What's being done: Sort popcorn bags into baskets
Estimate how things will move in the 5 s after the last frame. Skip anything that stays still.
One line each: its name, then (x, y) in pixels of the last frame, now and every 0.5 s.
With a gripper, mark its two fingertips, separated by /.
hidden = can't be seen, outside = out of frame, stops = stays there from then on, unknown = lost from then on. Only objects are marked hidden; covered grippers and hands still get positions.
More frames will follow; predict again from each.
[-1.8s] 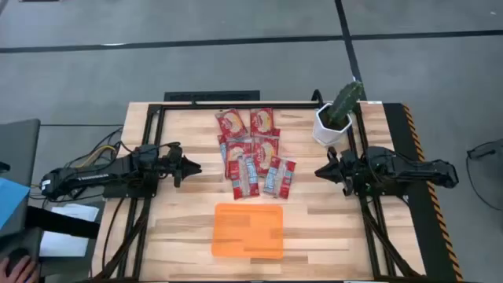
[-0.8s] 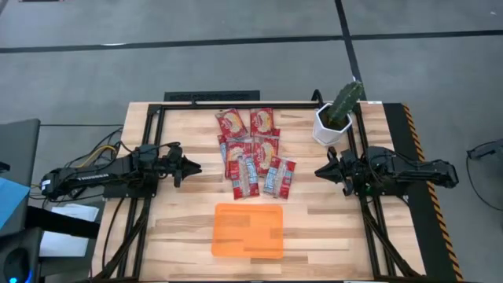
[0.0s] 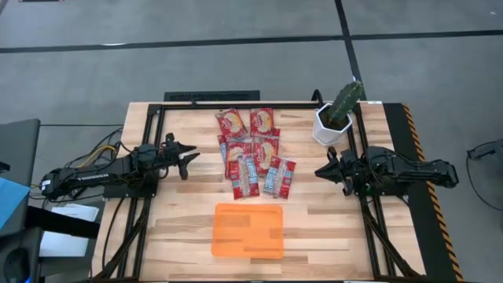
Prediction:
red popcorn bag: (231, 123) (231, 123) (231, 123) (231, 123) (232, 123) (234, 123) (236, 123) (239, 123) (238, 147) (237, 170) (240, 193)
robot's left gripper: (198, 148)/(200, 153) (198, 150)/(200, 152) (192, 141)/(194, 140) (192, 138)/(193, 136) (201, 118)/(202, 120) (215, 129)/(225, 126) (228, 130)/(236, 124) (229, 123)/(231, 122) (235, 120)/(235, 120) (238, 150)/(238, 150) (229, 191)/(229, 191)
robot's right gripper: (316, 175)/(315, 172) (316, 175)/(315, 172) (318, 173)/(317, 170) (319, 172)/(317, 170) (317, 165)/(316, 163) stops

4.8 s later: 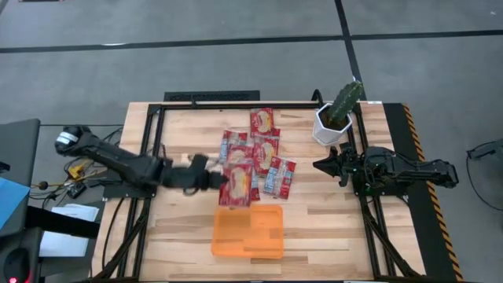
red popcorn bag: (237, 185) (246, 205) (256, 225) (260, 224) stops
robot's left gripper: (229, 180)/(229, 180) (241, 206)/(241, 206) (250, 217)/(250, 217) (254, 216)/(254, 216) (257, 219)/(259, 219) (256, 219)/(260, 221) (229, 166)/(235, 170) (230, 168)/(242, 173) (232, 178)/(243, 180) (232, 181)/(242, 182) (241, 185)/(246, 185)

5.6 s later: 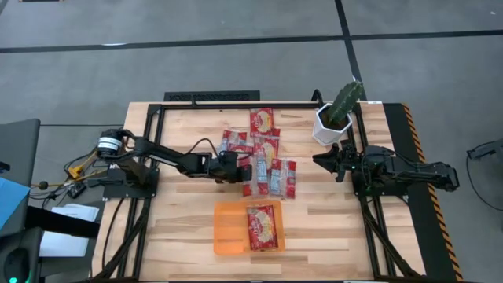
red popcorn bag with blue label: (254, 175) (245, 194) (239, 214) (235, 231) stops
robot's left gripper: (250, 175)/(251, 175) (242, 186)/(243, 186) (233, 216)/(233, 216) (231, 231)/(232, 231) (228, 229)/(231, 230) (224, 221)/(233, 223) (218, 166)/(229, 168) (222, 165)/(232, 168) (223, 166)/(232, 168) (227, 169)/(236, 170) (234, 170)/(238, 170)

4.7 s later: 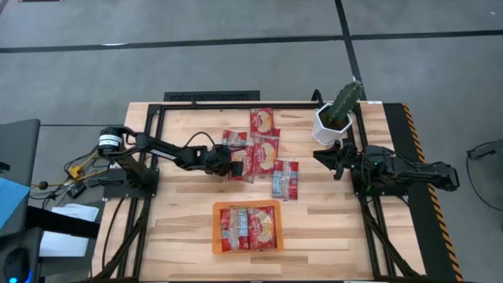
red popcorn bag: (242, 162) (243, 161) (243, 161) (233, 187) (230, 206) (229, 221) (232, 222) (235, 222) stops
robot's left gripper: (233, 171)/(241, 172) (238, 169)/(239, 169) (239, 166)/(239, 166) (230, 200)/(230, 200) (231, 225)/(231, 225) (226, 231)/(227, 231) (229, 231)/(230, 231) (230, 229)/(232, 230) (219, 224)/(228, 225) (229, 177)/(238, 179) (245, 149)/(256, 151)

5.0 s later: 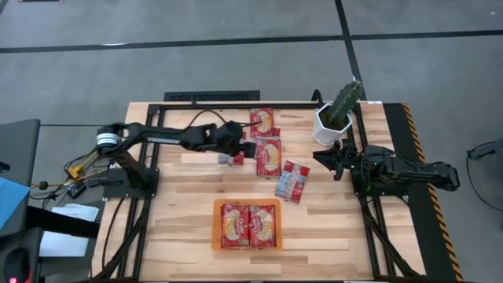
red popcorn bag: (269, 157) (274, 162) (280, 167) (285, 171) (283, 175) (283, 175) (283, 175) (283, 175) (279, 173) (266, 173) (259, 174)
red popcorn bag with blue label: (292, 182) (296, 185) (300, 188) (303, 191) (305, 192) (305, 193) (305, 193) (304, 193) (297, 191) (287, 186) (280, 183)
robot's left gripper: (245, 149)/(256, 151) (254, 154)/(265, 155) (268, 155)/(276, 157) (274, 165)/(275, 165) (277, 164)/(277, 164) (279, 158)/(279, 159) (270, 161)/(276, 164) (268, 161)/(274, 165) (258, 163)/(264, 167) (250, 158)/(256, 163) (251, 163)/(257, 169)
robot's right gripper: (314, 156)/(314, 153) (313, 156)/(313, 153) (313, 156)/(313, 153) (313, 156)/(313, 153) (313, 156)/(313, 153) (310, 161)/(311, 158) (307, 172)/(307, 172) (324, 204)/(324, 204) (312, 196)/(312, 195) (296, 177)/(296, 177) (293, 177)/(293, 176)

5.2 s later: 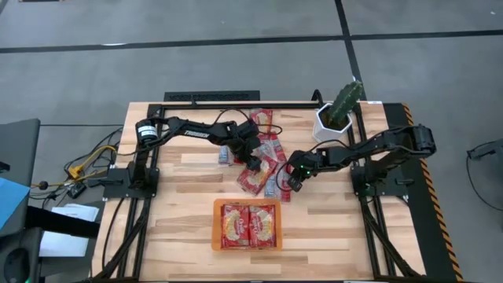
red popcorn bag: (258, 175) (257, 173) (254, 163) (253, 173) (257, 195) (262, 215) (264, 223) stops
robot's left gripper: (254, 166)/(260, 172) (256, 166)/(257, 167) (259, 154)/(259, 154) (250, 163)/(251, 163) (260, 198)/(260, 198) (259, 214)/(260, 214) (258, 219)/(263, 220) (249, 197)/(259, 200) (259, 171)/(269, 174) (260, 176)/(270, 178) (268, 182)/(277, 185)
robot's right gripper: (290, 175)/(290, 175) (289, 174)/(289, 174) (290, 175)/(291, 175) (298, 172)/(299, 171) (302, 169)/(302, 169) (303, 173)/(303, 172) (303, 174)/(303, 173) (302, 173)/(303, 172) (300, 178)/(301, 177) (292, 183)/(292, 183) (287, 183)/(288, 182)

